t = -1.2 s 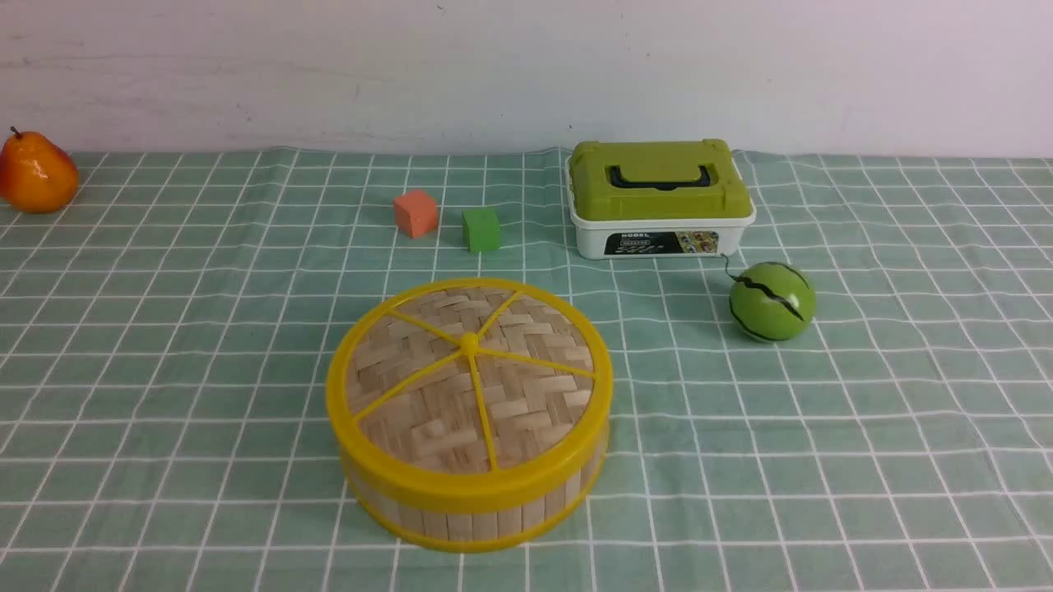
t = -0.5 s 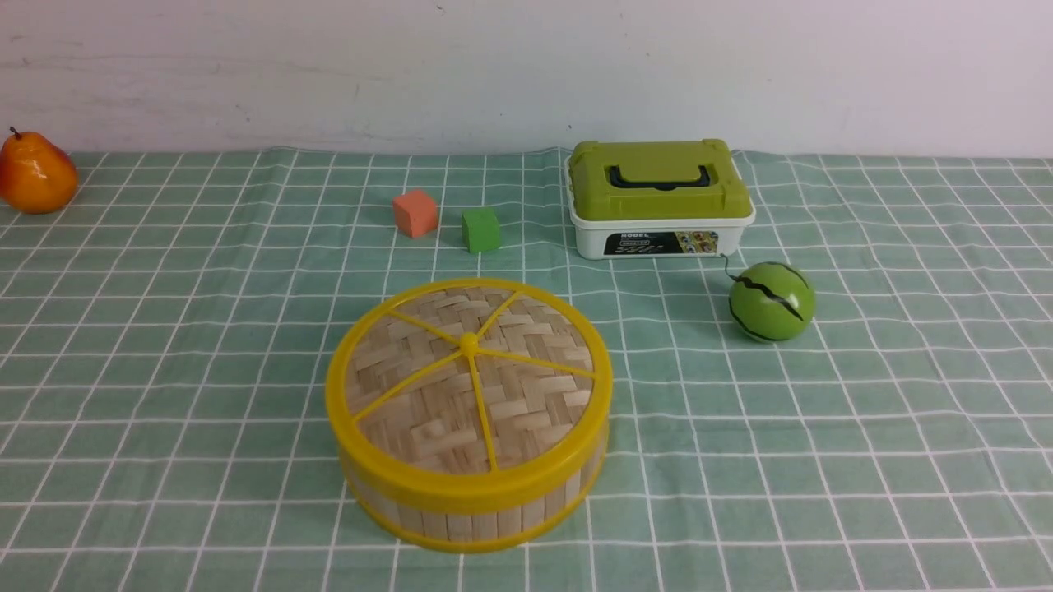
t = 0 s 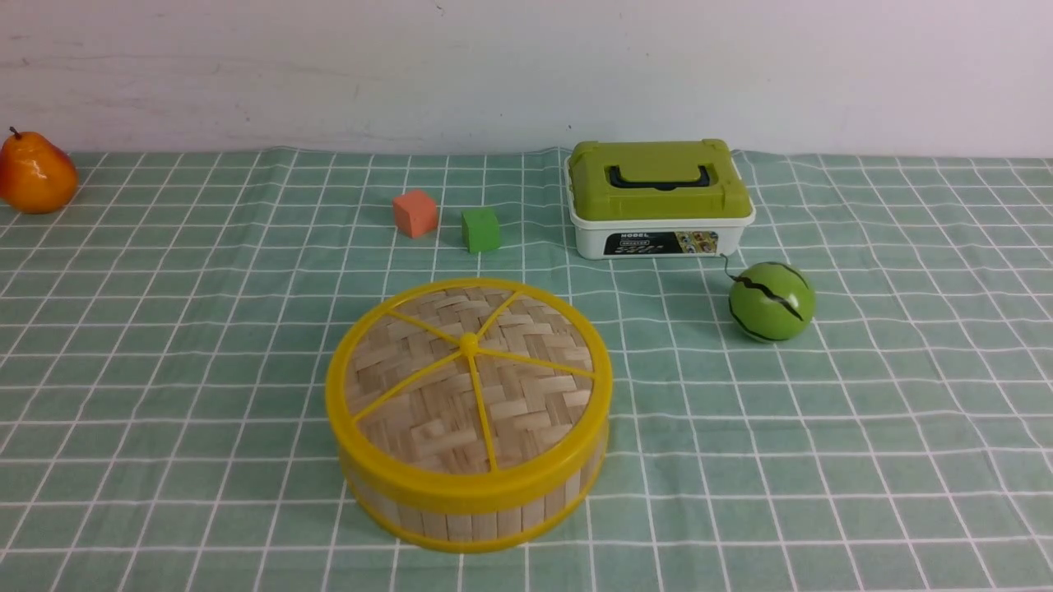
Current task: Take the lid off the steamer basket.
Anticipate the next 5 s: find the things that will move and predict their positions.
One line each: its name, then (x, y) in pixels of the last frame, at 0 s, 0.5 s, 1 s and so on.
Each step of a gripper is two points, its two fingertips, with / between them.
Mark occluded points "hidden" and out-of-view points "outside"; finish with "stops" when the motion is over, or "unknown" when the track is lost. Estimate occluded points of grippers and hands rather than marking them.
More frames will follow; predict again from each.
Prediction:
yellow-rimmed woven steamer lid: (471, 390) (471, 390) (471, 390) (471, 390) (471, 390) (471, 390) (471, 390) (471, 390) (471, 387) (525, 368) (740, 386)
robot's right gripper: outside outside outside outside outside (940, 403)/(943, 402) (620, 327)/(634, 312) (447, 335)/(496, 296) (456, 351)/(472, 338) (477, 296)/(488, 287) (813, 360)/(826, 353)

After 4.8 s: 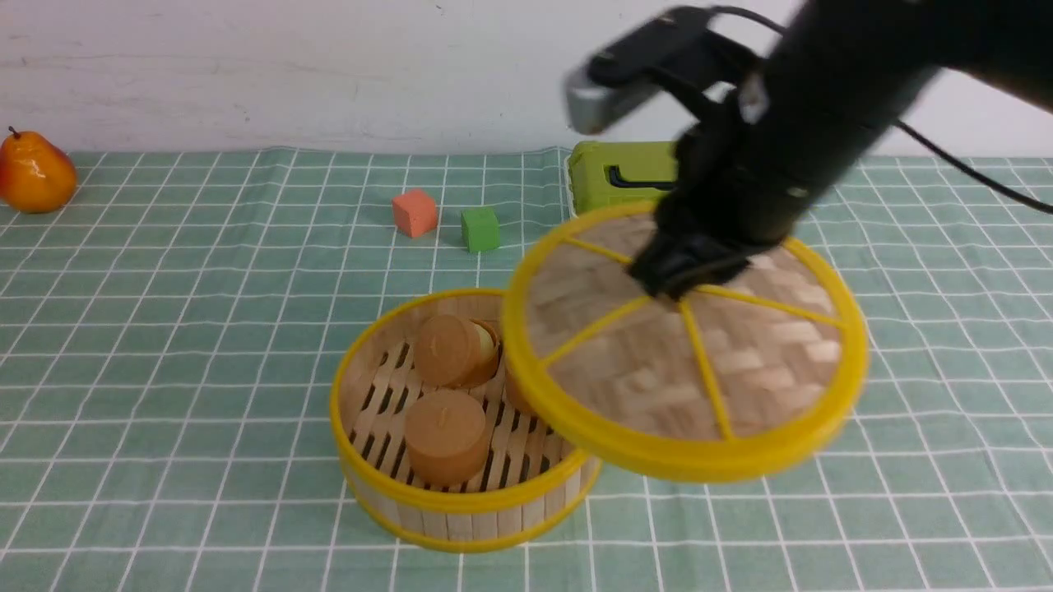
yellow-rimmed woven steamer lid: (684, 340) (824, 454) (796, 472) stops
robot's right gripper: (659, 277)/(671, 268) (821, 410)/(834, 406) (788, 412)/(828, 400) outside outside outside outside outside stops

